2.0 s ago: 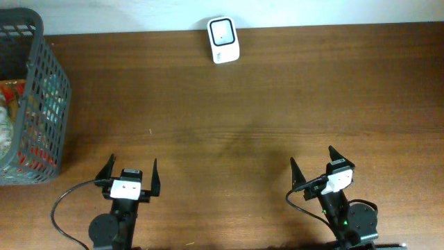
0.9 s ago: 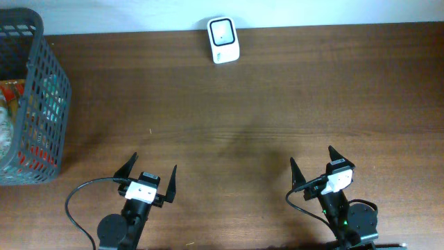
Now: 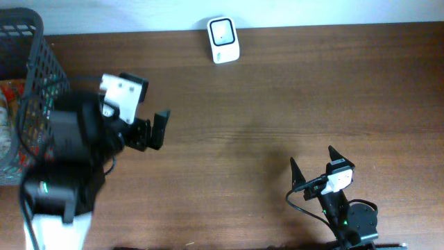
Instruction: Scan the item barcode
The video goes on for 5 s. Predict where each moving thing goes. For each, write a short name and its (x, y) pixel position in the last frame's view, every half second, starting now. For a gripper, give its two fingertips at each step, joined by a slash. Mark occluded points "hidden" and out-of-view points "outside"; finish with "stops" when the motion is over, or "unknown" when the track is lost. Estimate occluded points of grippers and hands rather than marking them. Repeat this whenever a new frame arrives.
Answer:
orange spaghetti packet: (22, 124) (22, 124) (22, 124) (22, 124) (26, 109) (67, 64) (188, 129) (216, 133) (239, 136) stops
robot's left gripper: (125, 99)/(168, 113) (46, 58)/(92, 45) outside (10, 144)/(35, 127) (17, 124)/(21, 121) (109, 65)/(115, 64) (190, 140)/(194, 139) (229, 139)/(256, 141) outside/(3, 34) outside outside/(18, 139)

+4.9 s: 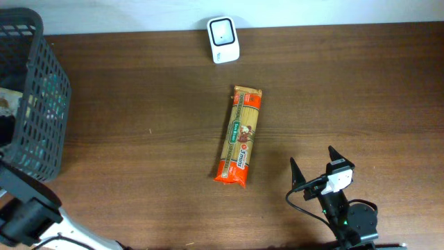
white tube with gold cap: (3, 132) hidden (175, 110) (200, 125) (219, 137) stops
teal wipes pouch: (31, 156) (31, 156) (31, 156) (31, 156) hidden (31, 156) (31, 156) (31, 156) (54, 128) (113, 58) (167, 109)
robot's left gripper: outside/(15, 134) outside (150, 108)/(153, 108) (211, 146)/(223, 148) (146, 66)/(189, 71) outside outside/(18, 137) (20, 173)/(46, 155) (4, 138)/(6, 137) (116, 60)/(119, 59) (191, 137)/(210, 137)

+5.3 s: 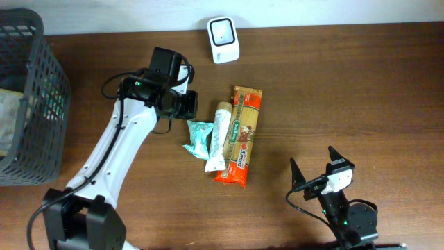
robot's left gripper: (187, 108)/(194, 109) (193, 131)/(193, 131) (198, 134)/(198, 134) (199, 138)/(199, 138) (193, 134)/(193, 134) (192, 111)/(192, 111) (26, 16)/(64, 5) outside (38, 106)/(55, 99) (50, 105)/(50, 105) (5, 89)/(18, 80)

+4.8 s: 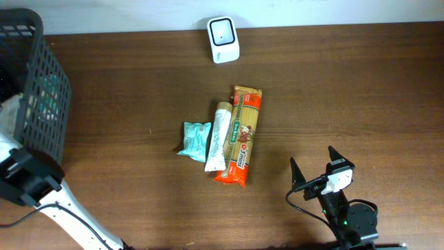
small teal tissue pack: (47, 106) (47, 106) (48, 103) (42, 82) (158, 93) (198, 138) stops
small teal tissue pack: (50, 86) (50, 86) (50, 86) (45, 86) hidden (45, 86) (45, 86) (45, 86) hidden hidden (155, 95)
robot's left gripper: (19, 87)/(19, 87) (37, 109)/(56, 102) (46, 108)/(51, 107) outside (177, 104)/(177, 104) (183, 128)/(201, 128) outside (8, 90)/(35, 79) (47, 84)/(49, 84) outside (181, 122)/(182, 122)

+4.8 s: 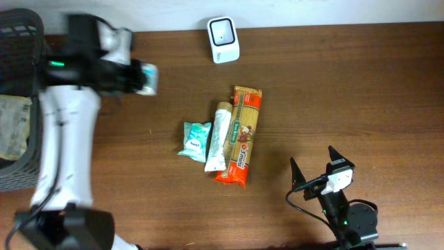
small teal tissue pack: (146, 78) (168, 119) (176, 135) stops
pale yellow snack bag: (10, 127) (10, 127) (10, 127) (10, 127) (40, 128) (90, 131) (139, 133) (157, 135) stops
robot's left gripper: (148, 82)/(149, 82) (171, 134)/(188, 133) (7, 44)/(47, 29) outside/(20, 116) (22, 130)/(24, 129) outside (163, 115)/(163, 115) (146, 120)/(179, 110) (39, 119)/(85, 113) (59, 126)/(110, 122) (93, 153)/(139, 157)

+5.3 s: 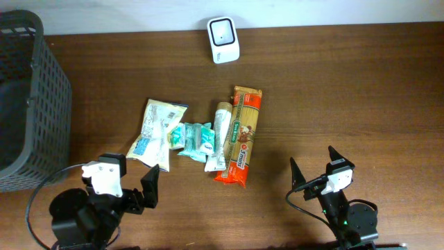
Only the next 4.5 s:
robot's left gripper: (118, 162)/(157, 166) (109, 166)/(151, 171) (106, 167)/(149, 172) (107, 158)/(147, 160) (97, 161)/(138, 159) stops
robot's right gripper: (293, 159)/(327, 148) (293, 159)/(327, 148) (293, 159)/(327, 148) (293, 159)/(327, 148) (293, 159)/(327, 148) (293, 159)/(327, 148) (293, 159)/(327, 148) (293, 159)/(327, 148) (285, 164)/(317, 150) (288, 163)/(320, 147)

